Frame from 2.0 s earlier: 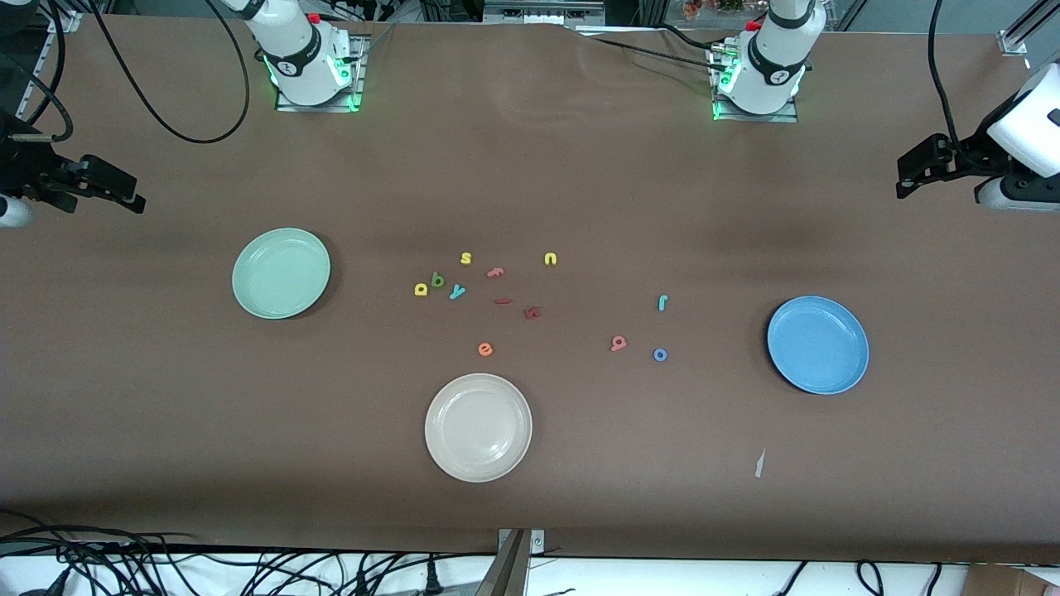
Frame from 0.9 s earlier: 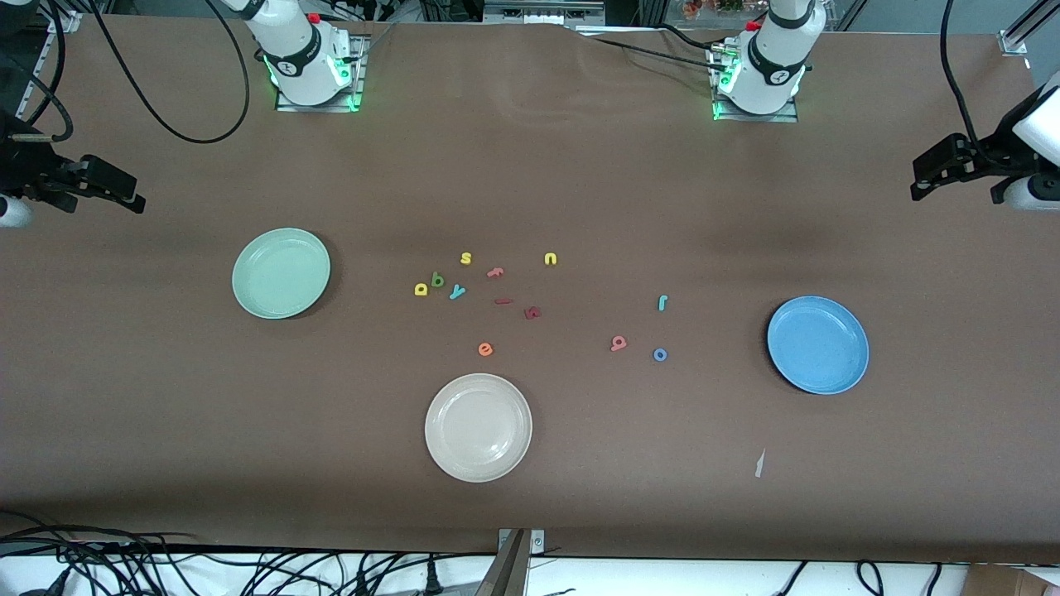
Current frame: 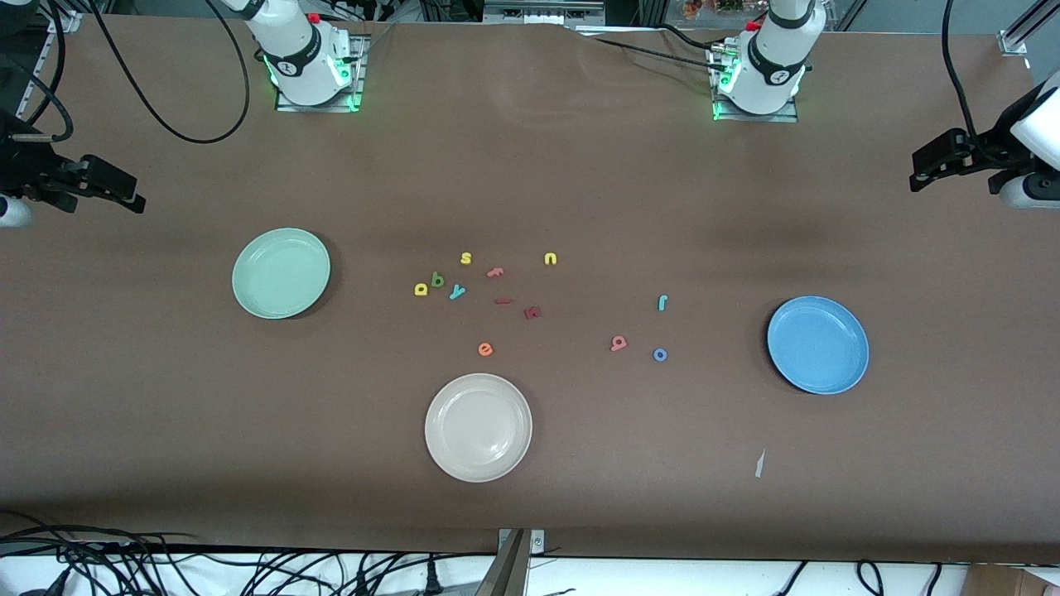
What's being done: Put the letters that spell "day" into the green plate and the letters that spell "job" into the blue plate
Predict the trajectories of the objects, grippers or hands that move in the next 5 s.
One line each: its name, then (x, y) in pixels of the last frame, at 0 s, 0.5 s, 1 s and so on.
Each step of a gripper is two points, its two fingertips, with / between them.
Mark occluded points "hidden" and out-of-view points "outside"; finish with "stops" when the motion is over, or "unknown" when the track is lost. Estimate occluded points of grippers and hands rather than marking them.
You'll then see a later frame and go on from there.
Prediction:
robot's right gripper: (78, 207)/(140, 208) (78, 207)/(140, 208) (78, 207)/(140, 208) (78, 207)/(140, 208) (78, 207)/(140, 208) (80, 205)/(142, 205) (80, 204)/(142, 204) (110, 208)/(168, 208) (173, 238)/(227, 238) (304, 265)/(351, 280) (372, 270)/(402, 300)

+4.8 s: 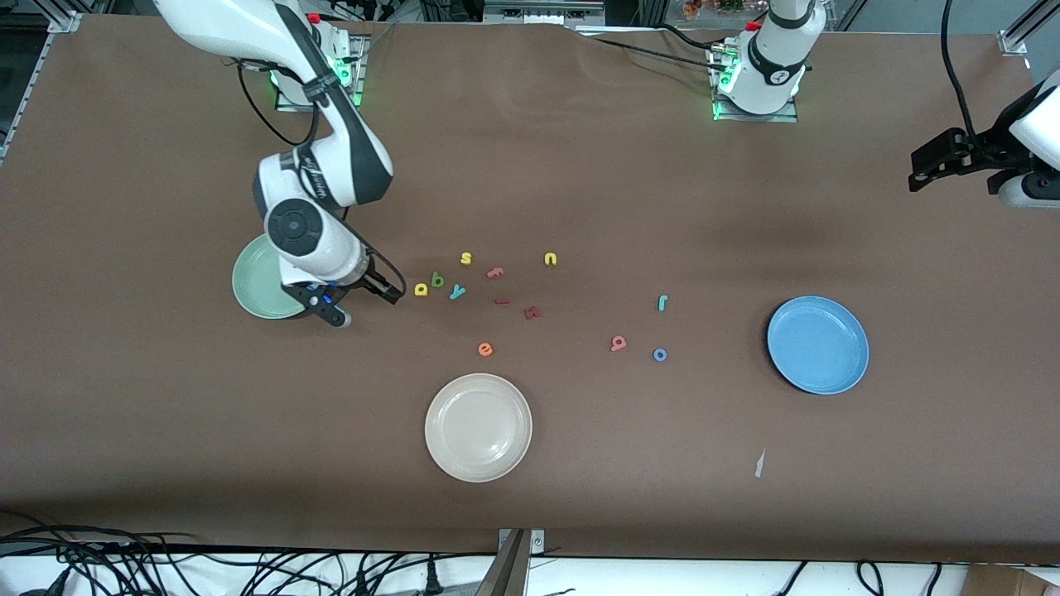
yellow letter a: (421, 290) (421, 290) hidden hidden hidden hidden hidden hidden (295, 275) stops
robot's left gripper: (912, 183)/(985, 184) (887, 189)/(955, 194) (858, 224)/(916, 229) (827, 242)/(884, 248) (761, 270)/(813, 279) (712, 279)/(759, 288) (674, 284)/(718, 292) (654, 283)/(695, 291) (644, 287)/(682, 295) (647, 293)/(676, 299) (655, 298)/(667, 301)
robot's right gripper: (353, 269)/(389, 295) (398, 272)/(417, 307) (408, 274)/(423, 304) (418, 276)/(429, 302) (421, 287)/(426, 298) (368, 286)/(375, 298) (288, 272)/(299, 280) (279, 256)/(309, 279) (340, 259)/(379, 280) (396, 270)/(428, 282) (416, 277)/(442, 287)

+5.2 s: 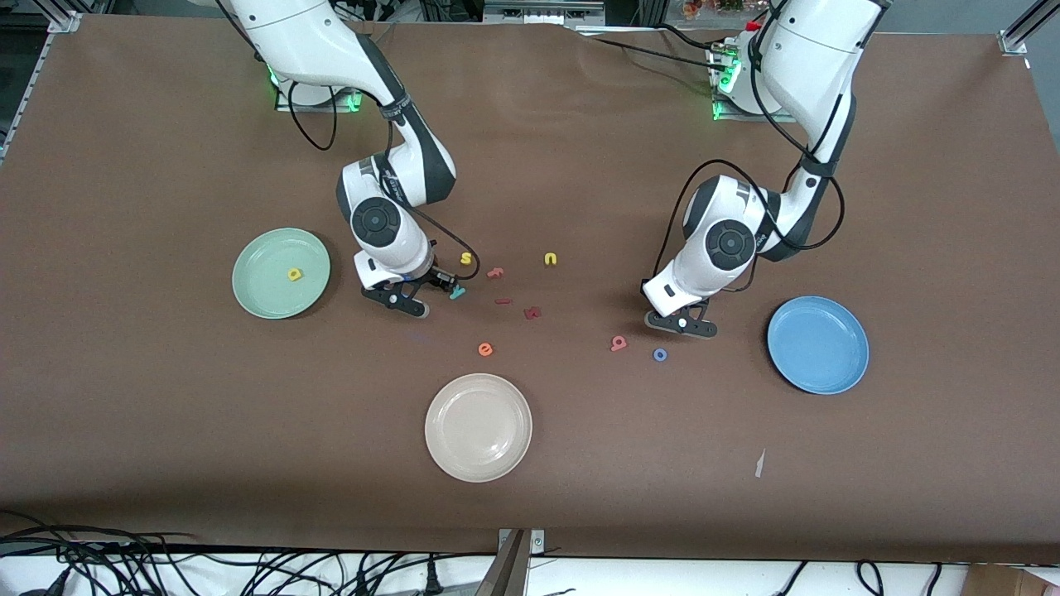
robot's left gripper: (658, 300)/(664, 301) (722, 319)/(728, 320) (813, 319)/(821, 322) (759, 319)/(788, 331) (650, 333)/(678, 342) (651, 353)/(680, 361) (639, 347)/(666, 355) (644, 350)/(667, 356) (650, 352)/(666, 356) (696, 360)/(709, 364) (806, 329)/(823, 336)
robot's right gripper: (419, 278)/(445, 287) (425, 279)/(445, 287) (421, 285)/(432, 289) (326, 277)/(339, 280) (277, 251)/(295, 254) (286, 261)/(328, 268) (361, 271)/(402, 287) (421, 277)/(454, 302) (443, 282)/(468, 302) (454, 291)/(462, 297) (413, 291)/(422, 296)

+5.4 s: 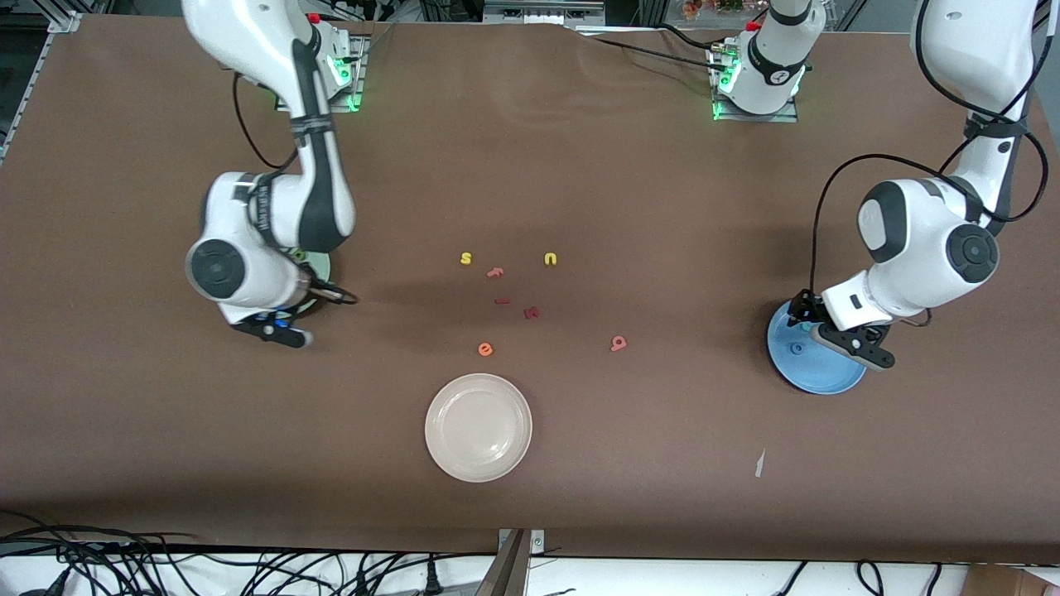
robot's left gripper: (791, 318)/(822, 333) (693, 319)/(724, 331) (621, 339)/(651, 349) (607, 342)/(637, 352) (605, 339)/(635, 349) (606, 339)/(635, 348) (612, 342)/(633, 349) (616, 343)/(631, 348) (617, 344)/(631, 348) (646, 346)/(661, 349) (755, 343)/(771, 348)
robot's right gripper: (319, 288)/(331, 291) (251, 274)/(264, 277) (235, 279)/(279, 284) (192, 288)/(246, 288) (157, 255)/(218, 249) (143, 250)/(204, 249) (88, 215)/(150, 219) (103, 221)/(165, 223) (84, 229)/(146, 233) (85, 216)/(147, 220) (90, 216)/(151, 219)

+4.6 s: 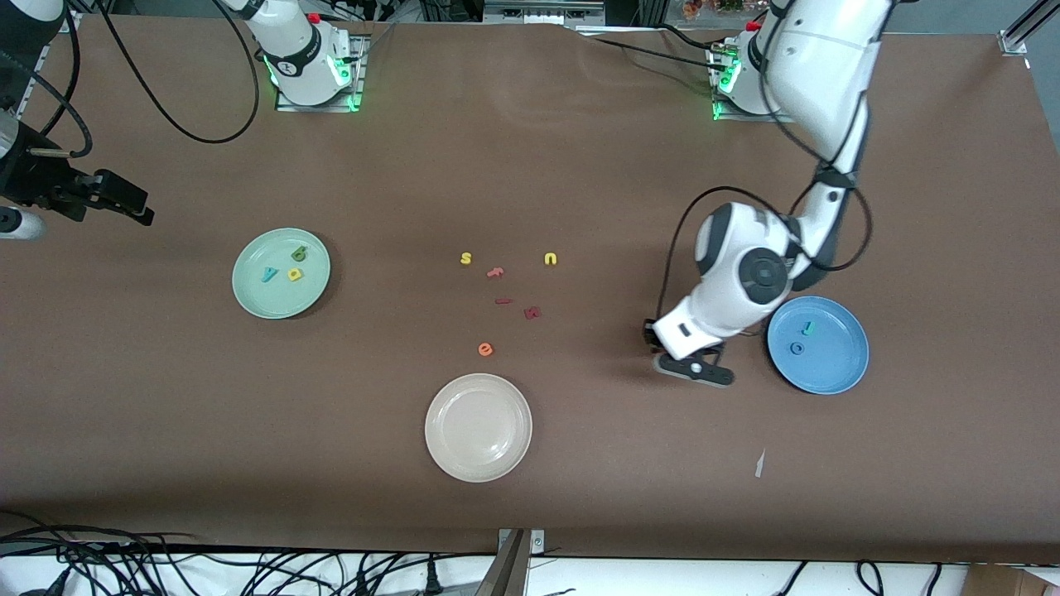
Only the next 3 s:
robot's left gripper: (655, 346)/(670, 349) (764, 341)/(779, 346) (793, 321)/(816, 330) (794, 307)/(838, 322) (832, 282)/(883, 298) (866, 217)/(925, 238) (855, 169)/(922, 180)

